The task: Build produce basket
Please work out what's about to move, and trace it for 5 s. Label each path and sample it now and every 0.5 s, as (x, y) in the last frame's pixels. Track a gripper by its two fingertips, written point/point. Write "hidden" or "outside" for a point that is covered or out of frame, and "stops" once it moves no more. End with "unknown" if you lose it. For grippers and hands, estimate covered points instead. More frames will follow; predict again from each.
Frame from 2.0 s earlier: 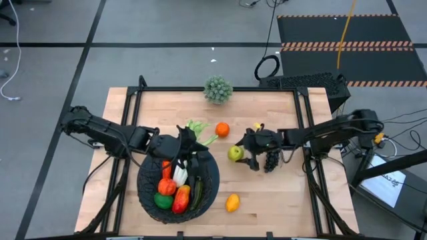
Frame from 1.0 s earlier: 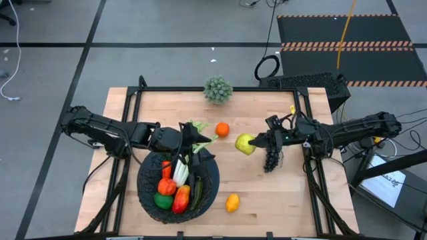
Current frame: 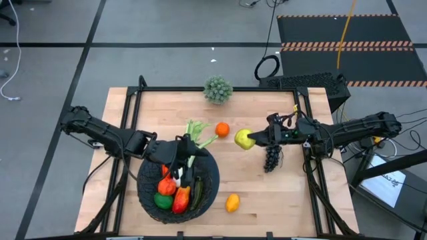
green pear: (245, 139) (246, 138) (249, 134) (253, 130) (254, 127) (253, 129) (252, 132) (250, 135) (248, 137) stops
robot's left gripper: (209, 156)/(210, 172) (209, 151)/(212, 166) (209, 149)/(214, 161) (211, 141)/(216, 152) (212, 135)/(218, 143) (211, 132)/(219, 134) (221, 133)/(229, 128) (237, 138)/(245, 134) (240, 136)/(248, 130) (241, 140)/(249, 136) (242, 140)/(248, 137)
robot's right gripper: (248, 135)/(244, 138) (248, 138)/(244, 136) (253, 139)/(249, 128) (256, 138)/(254, 120) (256, 136)/(255, 117) (255, 135)/(253, 118) (251, 139)/(250, 123) (250, 143)/(250, 127) (249, 144)/(249, 128) (245, 144)/(245, 128) (245, 145)/(245, 128)

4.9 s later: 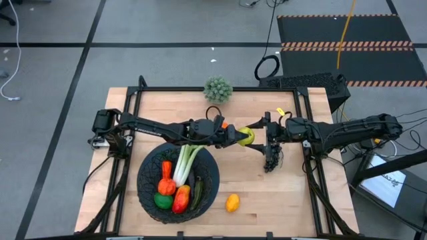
green pear: (245, 137) (248, 138) (248, 143) (226, 154) (205, 164) (194, 173) (197, 175) stops
robot's left gripper: (242, 140)/(248, 137) (245, 143)/(250, 139) (246, 146)/(248, 144) (223, 144)/(227, 147) (189, 163)/(197, 171) (187, 172)/(196, 179) (192, 170)/(202, 177) (193, 155)/(197, 162) (190, 139)/(192, 144) (190, 137)/(192, 141) (190, 134)/(192, 138)
robot's right gripper: (245, 144)/(245, 128) (249, 147)/(247, 129) (270, 135)/(265, 116) (272, 133)/(268, 114) (268, 124)/(268, 108) (260, 116)/(262, 105) (252, 116)/(254, 105) (242, 119)/(246, 107) (232, 120)/(240, 106) (225, 123)/(229, 108) (222, 133)/(223, 118)

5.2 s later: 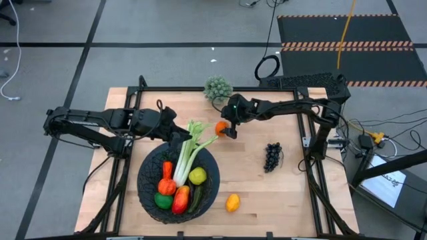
orange: (222, 129) (223, 127) (224, 125) (232, 128) (239, 137) (251, 137) (257, 135) (258, 134) (256, 127) (254, 123) (245, 125)
robot's left gripper: (190, 133)/(192, 137) (189, 131)/(192, 135) (190, 130)/(192, 135) (190, 129)/(192, 135) (201, 124)/(202, 139) (219, 125)/(221, 141) (230, 124)/(235, 146) (237, 126)/(243, 148) (235, 125)/(241, 144) (227, 114)/(231, 131) (221, 110)/(223, 132)
robot's right gripper: (220, 132)/(221, 118) (220, 133)/(222, 121) (220, 129)/(224, 119) (230, 124)/(235, 121) (238, 139)/(239, 136) (251, 139)/(248, 135) (264, 135)/(258, 133) (261, 128)/(253, 134) (260, 125)/(252, 127) (256, 124)/(253, 116) (246, 121)/(244, 124)

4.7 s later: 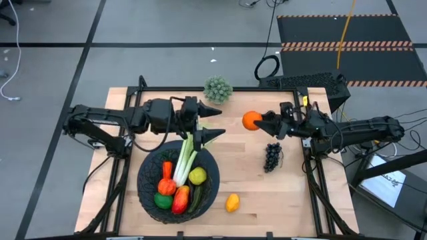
orange: (252, 121) (240, 129) (236, 130) (233, 131) (233, 131) (221, 137) (196, 163) (191, 190) (194, 195) (193, 192) (193, 191)
robot's left gripper: (223, 112)/(226, 130) (221, 115)/(222, 137) (222, 118)/(223, 140) (234, 120)/(236, 141) (234, 121)/(236, 138) (227, 124)/(229, 140) (194, 157)/(195, 172) (191, 186)/(195, 200) (195, 185)/(202, 200) (202, 176)/(210, 185) (206, 170)/(210, 176)
robot's right gripper: (254, 121)/(251, 116) (240, 123)/(239, 130) (234, 124)/(231, 132) (234, 125)/(231, 131) (234, 127)/(231, 132) (238, 126)/(232, 131) (248, 128)/(241, 133) (260, 133)/(250, 137) (263, 143)/(253, 147) (261, 145)/(253, 149) (256, 174)/(248, 161)

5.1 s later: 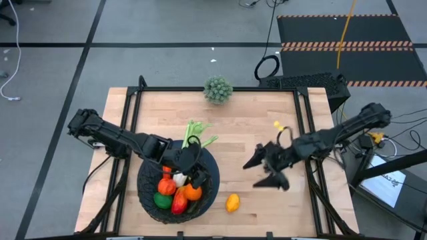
yellow mango: (232, 203) (232, 203) (232, 203) (232, 203) (233, 203) (236, 200) (241, 193) (251, 179) (256, 157) (255, 151) (254, 144)
robot's left gripper: (206, 170)/(210, 176) (208, 172)/(211, 178) (210, 171)/(213, 177) (210, 171)/(213, 177) (211, 168)/(214, 174) (213, 169)/(215, 175) (222, 166)/(224, 173) (220, 160)/(227, 162) (222, 157)/(229, 157) (223, 154)/(230, 154) (226, 145)/(233, 144)
robot's right gripper: (253, 184)/(244, 167) (240, 205)/(233, 186) (240, 213)/(230, 197) (238, 213)/(227, 197) (236, 210)/(228, 199) (236, 208)/(231, 196) (240, 199)/(238, 191) (250, 184)/(248, 176) (254, 158)/(254, 157) (254, 149)/(252, 144) (254, 150)/(250, 138)

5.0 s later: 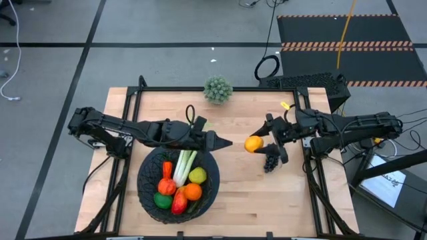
yellow mango: (254, 144) (253, 141) (253, 138) (252, 139) (252, 139) (250, 138) (251, 139) (233, 147) (210, 158) (187, 172) (177, 183)
robot's left gripper: (226, 145)/(233, 144) (226, 143)/(233, 141) (227, 138)/(233, 135) (235, 138)/(243, 133) (242, 143)/(250, 138) (245, 139)/(252, 135) (248, 141)/(252, 139) (249, 147)/(253, 145) (219, 153)/(225, 154) (174, 172)/(183, 177) (174, 178)/(182, 183)
robot's right gripper: (254, 150)/(250, 138) (252, 144)/(250, 129) (252, 144)/(251, 132) (252, 147)/(251, 134) (251, 146)/(250, 134) (249, 144)/(248, 131) (249, 145)/(249, 132) (260, 152)/(255, 135) (273, 148)/(267, 133) (269, 150)/(265, 136) (260, 145)/(259, 135)

